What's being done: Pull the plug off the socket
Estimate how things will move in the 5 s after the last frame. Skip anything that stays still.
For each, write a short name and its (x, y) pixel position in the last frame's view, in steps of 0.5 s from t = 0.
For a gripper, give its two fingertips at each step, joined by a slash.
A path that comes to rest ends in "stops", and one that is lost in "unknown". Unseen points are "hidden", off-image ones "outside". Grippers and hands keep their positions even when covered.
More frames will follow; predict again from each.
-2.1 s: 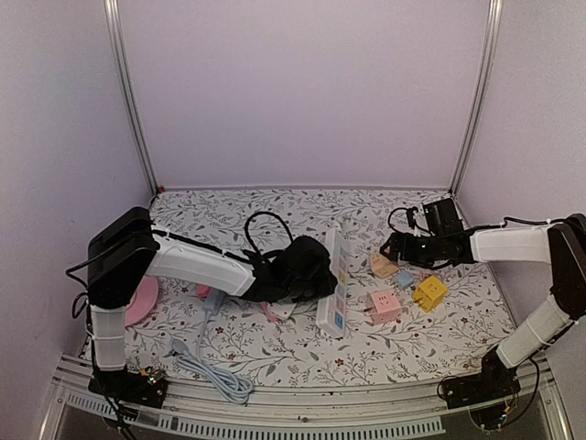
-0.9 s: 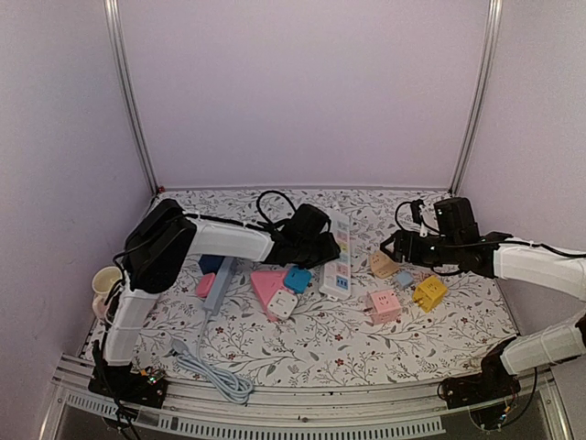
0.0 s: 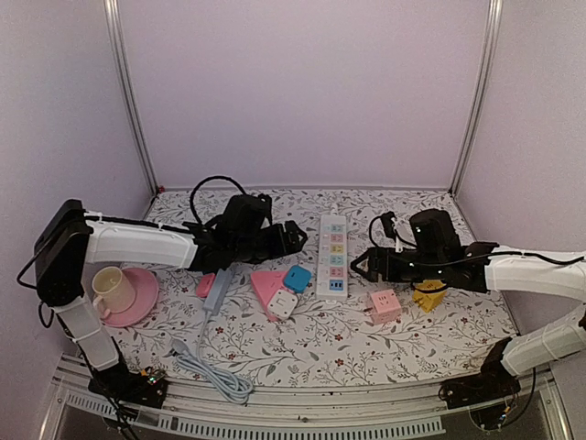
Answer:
white square plug: (283, 304) (283, 304) (283, 304) (283, 304) (288, 304) (291, 302) (293, 298) (294, 299) (297, 297) (297, 294) (296, 291)
bright blue square plug: (297, 279) (297, 279) (297, 279) (297, 279) (300, 279) (298, 276) (291, 269) (292, 270) (296, 269) (297, 268) (297, 260)
robot's left gripper: (277, 246)/(305, 237) (243, 280)/(270, 271) (245, 291)/(263, 284) (266, 305)/(270, 304) (270, 310)/(273, 309) (274, 310)/(276, 310) (262, 314)/(272, 311) (248, 302)/(263, 291) (263, 300)/(273, 290) (268, 292)/(273, 286) (265, 287)/(268, 282)
robot's right gripper: (351, 266)/(374, 268) (302, 291)/(325, 291) (279, 307)/(300, 310) (275, 302)/(291, 307) (282, 300)/(296, 305) (285, 301)/(297, 305) (290, 299)/(293, 301) (291, 299)/(295, 302) (293, 300)/(296, 302) (294, 296)/(297, 299) (296, 292)/(297, 295)

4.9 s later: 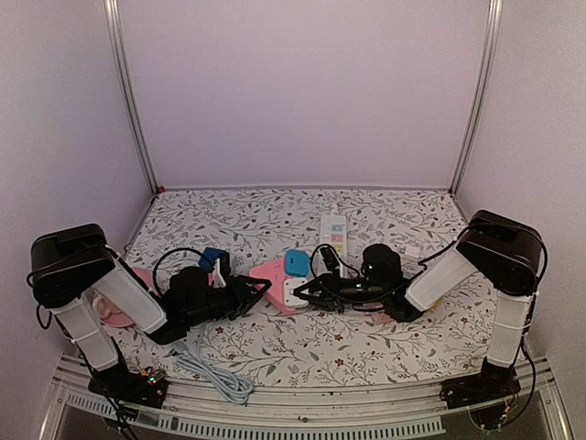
pink triangular socket: (277, 283) (276, 271) (276, 265) (277, 263) (271, 278) (254, 268) (250, 265) (265, 269) (274, 270) (285, 269) (298, 267)
white square plug: (296, 292) (298, 282) (299, 278) (300, 276) (301, 268) (308, 273) (324, 299) (326, 306) (313, 315) (307, 320) (307, 320)
bright blue square plug: (297, 262) (297, 249) (298, 242) (299, 239) (285, 259) (273, 246) (268, 244) (284, 249) (294, 251) (307, 250) (321, 248)
robot's left gripper: (265, 289)/(269, 283) (266, 279)/(268, 274) (266, 275)/(268, 269) (267, 273)/(269, 267) (257, 286)/(262, 281) (243, 274)/(248, 269) (238, 271)/(244, 267) (253, 275)/(260, 271) (260, 276)/(266, 273) (272, 276)/(277, 272) (283, 274)/(288, 270)
robot's right gripper: (295, 294)/(297, 296) (298, 284)/(299, 287) (299, 281)/(299, 283) (300, 279)/(300, 281) (302, 270)/(301, 271) (309, 276)/(310, 277) (322, 301)/(326, 301) (322, 307)/(331, 308) (324, 298)/(340, 299) (320, 279)/(343, 280) (322, 253)/(337, 258)

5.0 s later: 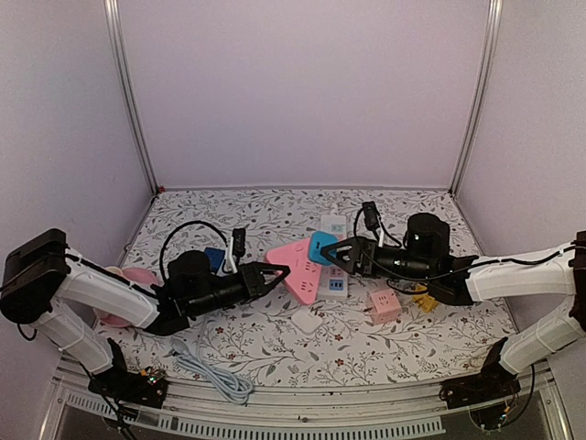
pink triangular socket: (299, 267) (305, 263) (307, 265) (309, 266) (309, 265) (309, 261) (310, 261) (309, 263) (297, 275) (286, 268) (290, 270)
bright blue square plug: (322, 247) (330, 242) (333, 244) (336, 245) (336, 244) (337, 239) (338, 240) (339, 240) (338, 244) (342, 285) (344, 302)
robot's left gripper: (284, 273)/(288, 270) (291, 269)/(295, 266) (293, 272)/(297, 269) (295, 272)/(300, 270) (296, 272)/(300, 269) (296, 268)/(300, 266) (297, 266)/(301, 263) (292, 272)/(297, 268) (281, 283)/(288, 279) (270, 273)/(277, 269) (277, 273)/(285, 270)
robot's right gripper: (322, 251)/(336, 257) (323, 246)/(331, 252) (333, 244)/(337, 249) (333, 246)/(335, 250) (333, 248)/(334, 251) (333, 244)/(333, 246) (334, 243)/(335, 245) (334, 244)/(334, 246) (336, 247)/(335, 248) (340, 289)/(342, 290) (340, 319)/(344, 319)

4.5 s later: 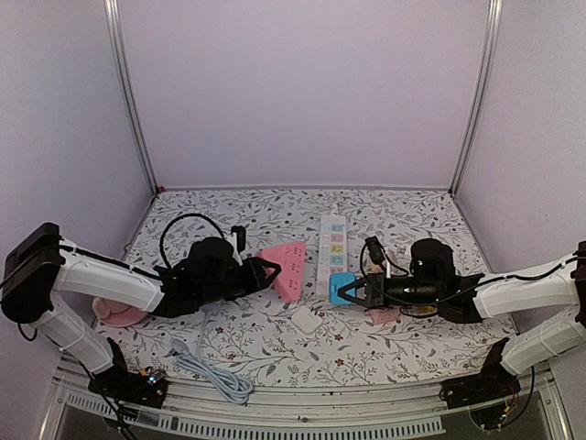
bright blue square plug: (342, 288) (344, 303) (346, 318) (346, 322) stops
robot's left gripper: (270, 271)/(278, 268) (277, 274)/(286, 271) (282, 274)/(290, 271) (281, 273)/(292, 270) (270, 271)/(297, 264) (262, 258)/(291, 249) (235, 267)/(264, 258) (204, 279)/(233, 266) (192, 281)/(222, 268) (199, 276)/(228, 268) (205, 292)/(234, 284)
robot's right gripper: (339, 293)/(342, 294) (341, 320)/(344, 320) (342, 326)/(349, 325) (345, 325)/(363, 324) (344, 314)/(373, 311) (350, 299)/(379, 297) (353, 290)/(382, 289) (353, 290)/(381, 290) (347, 280)/(376, 279) stops

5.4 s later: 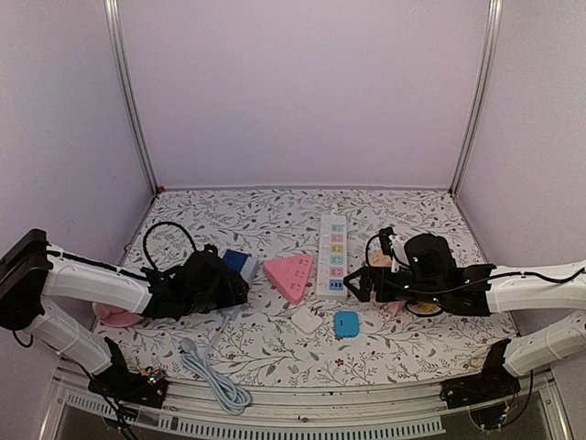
pink triangular socket: (291, 275) (295, 276) (297, 276) (297, 276) (298, 275) (305, 273) stops
grey-blue corded power strip: (241, 287) (250, 288) (252, 288) (252, 286) (254, 285) (271, 282) (274, 282) (272, 284) (274, 283) (271, 270) (265, 267)
dark blue cube adapter: (234, 264) (243, 264) (245, 264) (242, 264) (243, 263) (253, 264) (254, 264) (242, 268) (244, 268) (238, 248) (231, 244)
small pink plug: hidden hidden (236, 289) (236, 288) (239, 287) (255, 288) (257, 287) (255, 290) (258, 291) (252, 276) (248, 274)
robot's left gripper: (221, 295)/(249, 288) (241, 292)/(268, 285) (211, 283)/(236, 271) (192, 283)/(215, 269) (192, 284)/(215, 270) (197, 288)/(220, 275) (209, 299)/(230, 285) (222, 302)/(241, 289) (228, 300)/(246, 285) (237, 293)/(253, 278) (249, 281)/(258, 270)
robot's right gripper: (344, 281)/(373, 280) (327, 278)/(357, 278) (256, 286)/(289, 281) (230, 301)/(262, 294) (231, 298)/(264, 290) (267, 295)/(295, 289) (268, 299)/(288, 294) (272, 302)/(283, 299) (274, 301)/(284, 298) (270, 287)/(280, 285) (266, 288)/(274, 286)

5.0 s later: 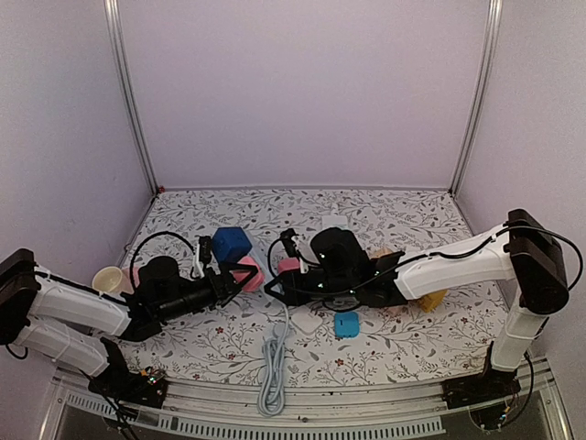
white square plug: (307, 320) (307, 320) (307, 320) (307, 320) (310, 316) (317, 312) stops
grey-blue corded power strip: (265, 268) (276, 262) (284, 259) (286, 260) (314, 254) (324, 250) (324, 249) (322, 248) (321, 248) (319, 250) (314, 255)
dark blue cube adapter: (231, 245) (242, 238) (249, 238) (253, 239) (288, 233) (298, 228) (297, 224) (293, 222) (291, 223) (288, 224) (283, 231)
small pink plug: (247, 274) (257, 267) (264, 264) (266, 265) (266, 268) (262, 277) (259, 303) stops
robot's left gripper: (248, 282)/(257, 270) (255, 276)/(258, 272) (261, 271)/(263, 269) (264, 273)/(265, 270) (263, 276)/(265, 273) (258, 284)/(260, 281) (255, 307)/(258, 305) (254, 311)/(265, 305) (242, 306)/(263, 294) (236, 288)/(257, 276) (241, 270)/(255, 256)
robot's right gripper: (266, 288)/(275, 286) (276, 283)/(285, 282) (286, 280)/(296, 278) (291, 281)/(302, 278) (314, 275)/(325, 273) (322, 270)/(333, 269) (323, 268)/(334, 267) (321, 267)/(331, 266) (319, 268)/(329, 266) (317, 268)/(327, 267) (314, 274)/(324, 272)

